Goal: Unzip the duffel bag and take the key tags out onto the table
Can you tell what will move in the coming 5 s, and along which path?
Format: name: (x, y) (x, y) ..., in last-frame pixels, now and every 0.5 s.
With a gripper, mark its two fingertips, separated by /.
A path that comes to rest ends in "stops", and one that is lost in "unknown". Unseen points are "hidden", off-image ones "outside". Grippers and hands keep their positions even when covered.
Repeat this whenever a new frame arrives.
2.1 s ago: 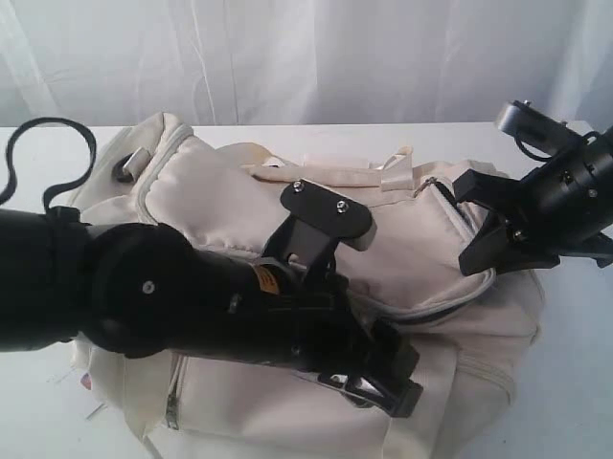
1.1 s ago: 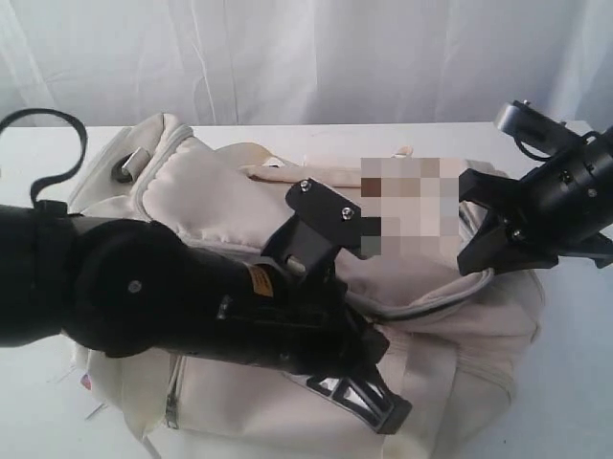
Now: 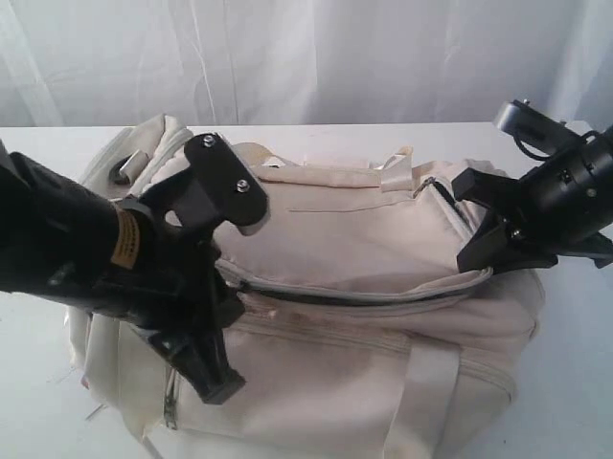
robot's left gripper: (234, 304)/(240, 311) (158, 255)/(164, 261) (84, 221)/(90, 228) (106, 219)/(112, 227) (102, 254)/(107, 262) (106, 253)/(111, 261) (108, 253)/(112, 261) (108, 253)/(113, 261) (108, 254)/(113, 261) (108, 254)/(113, 261) (105, 263)/(110, 271)
robot's right gripper: (461, 269)/(464, 270) (462, 269)/(466, 270) (461, 265)/(464, 267) (435, 250)/(438, 251) (418, 237)/(431, 237) (433, 188)/(470, 180) outside/(358, 21) (296, 122)/(296, 122) (216, 280)/(240, 204) (151, 293)/(179, 220) (232, 317)/(246, 268)

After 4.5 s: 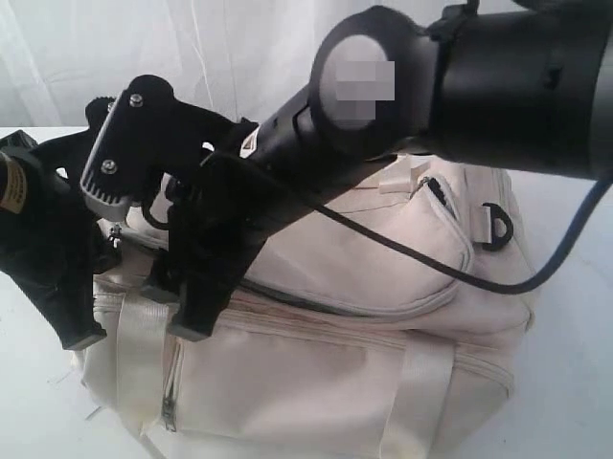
robot's left gripper: (108, 254)/(113, 261) (105, 263)/(110, 271) (108, 256)/(112, 263) (107, 257)/(112, 265) (106, 234)/(111, 242) (104, 195)/(109, 203) (110, 162)/(115, 169) (100, 216)/(104, 224) (104, 225)/(108, 233) (97, 228)/(101, 236) (70, 244)/(94, 298)
robot's right gripper: (151, 293)/(179, 220) (232, 317)/(246, 268) (233, 310)/(252, 260) (226, 316)/(241, 277) (239, 304)/(240, 300) (239, 304)/(241, 301) (230, 289)/(231, 286) (240, 303)/(242, 299) (192, 260)/(231, 200) (132, 257)/(159, 213) (150, 254)/(193, 183)

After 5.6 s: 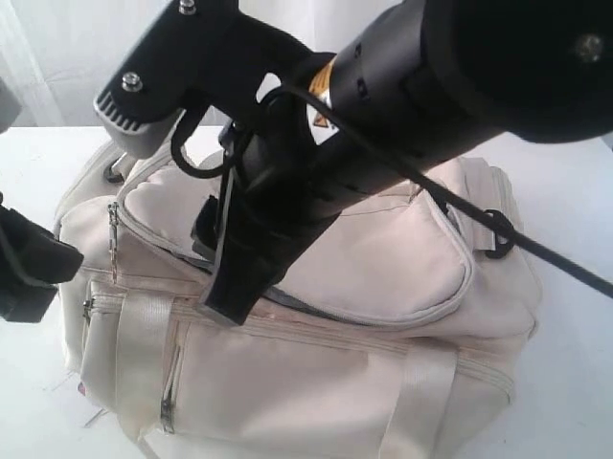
robot's left gripper: (41, 244)/(82, 263) (69, 245)/(134, 253) (94, 260)/(141, 266) (104, 233)/(111, 235) (83, 227)/(90, 230) (85, 212)/(92, 216) (112, 177)/(119, 182) (126, 160)/(132, 165) (140, 150)/(145, 155) (154, 140)/(159, 145) (172, 127)/(176, 132)
robot's right gripper: (206, 253)/(244, 186) (202, 247)/(242, 180) (200, 244)/(240, 178) (176, 226)/(220, 161) (150, 273)/(191, 210) (169, 250)/(171, 247) (175, 256)/(177, 253) stops

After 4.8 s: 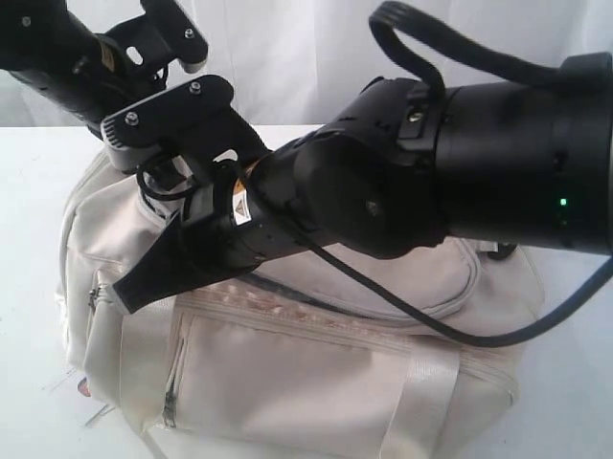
robot's left gripper: (166, 134)/(170, 139) (186, 126)/(190, 130) (185, 135)/(188, 139) (164, 110)/(189, 142) (54, 62)/(92, 100) (29, 75)/(72, 111) (50, 98)/(54, 100) outside outside outside outside
robot's right gripper: (171, 254)/(174, 252) (172, 253)/(175, 251) (170, 256)/(173, 255) (169, 278)/(171, 276) (169, 281)/(173, 278) (156, 317)/(203, 275) (230, 271)/(272, 218) (252, 310)/(279, 251) (267, 258)/(273, 242) (276, 226)/(277, 224) (289, 104)/(289, 103)

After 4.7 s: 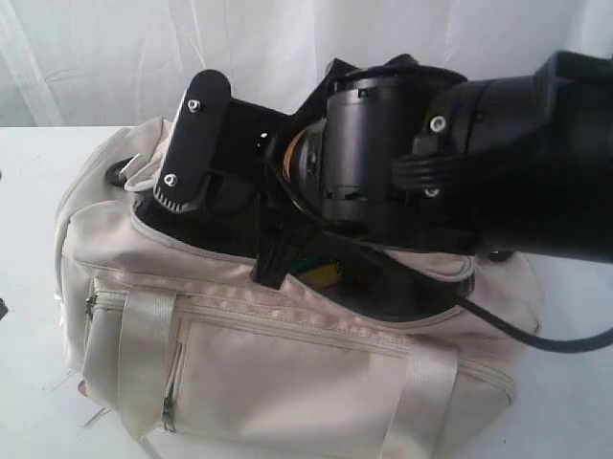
cream duffel bag: (297, 293) (297, 284) (297, 275) (297, 271) (297, 273) (298, 270) (299, 266) (298, 271) (297, 274) (297, 276) (297, 280)
robot's left gripper: outside outside/(1, 313) outside/(2, 313) (2, 310)/(5, 313) stops
robot's right gripper: (277, 176)/(277, 175) (280, 62)/(280, 61) (300, 32)/(301, 31) (320, 16)/(320, 15) (303, 45)/(320, 17) (331, 20)/outside outside (330, 89)/(366, 56) (355, 48)/(391, 40) (312, 80)/(326, 76) (257, 162)/(257, 162)

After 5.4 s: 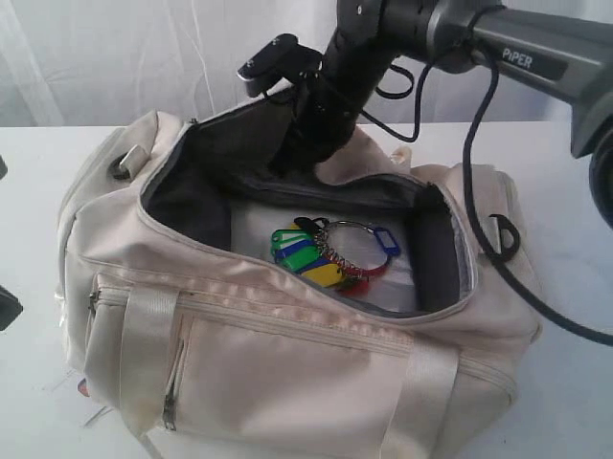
ring of colourful key tags: (333, 254) (333, 254) (333, 254) (333, 255) (333, 255) (335, 214) (337, 173) (339, 132) (331, 132) (255, 181) (77, 304)
robot's left gripper: (6, 311)/(9, 314) (6, 311)/(10, 314) (6, 310)/(10, 313) (5, 313)/(8, 316) (4, 313)/(8, 316) (4, 313)/(8, 316) (4, 313)/(8, 316) (4, 313)/(8, 316) (4, 313)/(8, 316) outside outside
robot's right gripper: (301, 167)/(302, 167) (393, 83)/(393, 83) (302, 112)/(302, 112) (313, 225)/(328, 215) (299, 252)/(337, 226) (307, 257)/(322, 249) (311, 196)/(324, 188) (317, 118)/(331, 110) (410, 90)/(428, 80) (218, 126)/(237, 115) outside

